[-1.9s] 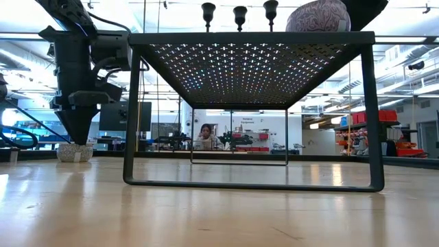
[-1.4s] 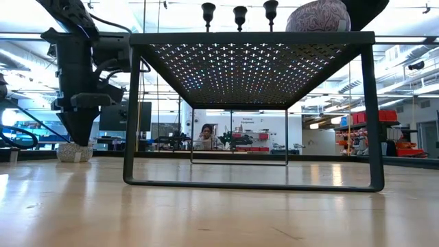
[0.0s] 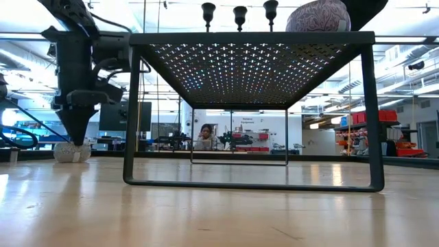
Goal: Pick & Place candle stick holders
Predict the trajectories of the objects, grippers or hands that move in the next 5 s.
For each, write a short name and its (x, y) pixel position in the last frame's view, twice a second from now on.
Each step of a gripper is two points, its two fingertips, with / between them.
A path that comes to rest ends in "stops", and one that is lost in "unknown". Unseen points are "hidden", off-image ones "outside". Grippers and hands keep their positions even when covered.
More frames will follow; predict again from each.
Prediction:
cream floral patterned candle holder: (72, 152) (78, 153) (83, 153) (83, 153) (82, 153) (80, 153) (84, 153) stops
robot's left gripper: (79, 146)/(79, 146) (94, 115)/(94, 115) (78, 134)/(78, 135) (83, 138)/(83, 142) (77, 147)/(77, 150) (78, 151)/(78, 153) (87, 139)/(87, 139) (89, 130)/(90, 131) (83, 130)/(89, 132) (72, 139)/(76, 142) (81, 148)/(83, 150)

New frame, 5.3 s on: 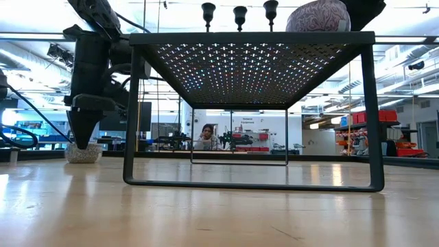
cream floral patterned candle holder: (84, 153) (84, 136) (85, 119) (104, 54) (131, 2) (183, 2) (215, 13) (237, 18) (249, 20) stops
robot's left gripper: (81, 148)/(82, 150) (78, 149)/(78, 149) (84, 116)/(84, 116) (100, 20)/(100, 20) outside outside outside (232, 3)/(232, 3) (253, 3)/(254, 1) (254, 17)/outside outside

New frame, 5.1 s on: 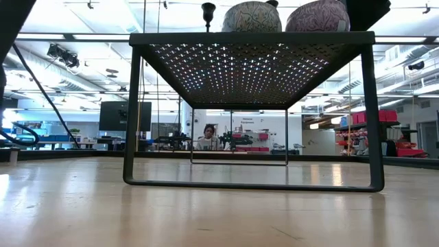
robot's left gripper: outside outside (63, 16)/(42, 4) outside outside outside outside outside outside outside outside
robot's right gripper: (337, 43)/(333, 47) (338, 43)/(334, 47) (339, 42)/(335, 47) (335, 42)/(332, 46) (329, 37)/(326, 42) (329, 38)/(326, 42) (327, 36)/(324, 41) (325, 35)/(322, 40) (325, 34)/(322, 40) stops

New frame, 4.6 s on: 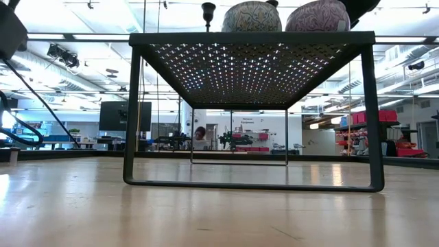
black and white patterned candle holder: hidden hidden hidden (78, 10) (124, 13) (173, 17) (180, 21) (183, 27) stops
robot's left gripper: outside outside outside (74, 24)/(74, 24) (159, 26)/(159, 26) (181, 45)/(181, 45) (192, 47)/(191, 47) (199, 48)/(197, 45) (208, 37)/(203, 28) outside (144, 19)/(142, 13)
robot's right gripper: (323, 33)/(320, 38) (322, 32)/(319, 37) (321, 31)/(318, 37) (321, 31)/(318, 37) (321, 31)/(318, 37) (321, 31)/(318, 36) (320, 30)/(317, 36) (320, 31)/(317, 36) (320, 31)/(317, 36) (305, 21)/(304, 24) (323, 16)/(323, 18)

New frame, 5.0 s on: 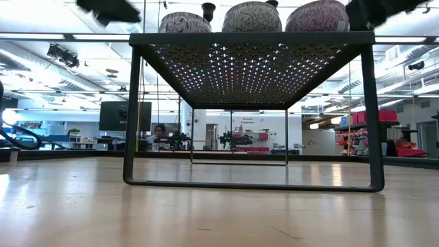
robot's left gripper: (144, 19)/(142, 13) (120, 60)/(117, 55) (115, 74)/(111, 68) (115, 73)/(111, 68) (119, 55)/(117, 48) (122, 61)/(121, 54) (122, 63)/(123, 57) (121, 66)/(123, 61) (122, 66)/(123, 61) (111, 54)/(102, 47) (111, 52)/(101, 44)
robot's right gripper: (323, 16)/(323, 18) (341, 37)/(341, 38) (343, 68)/(343, 69) (343, 68)/(343, 69) (345, 46)/(345, 48) (345, 43)/(345, 45) (346, 53)/(346, 54) stops

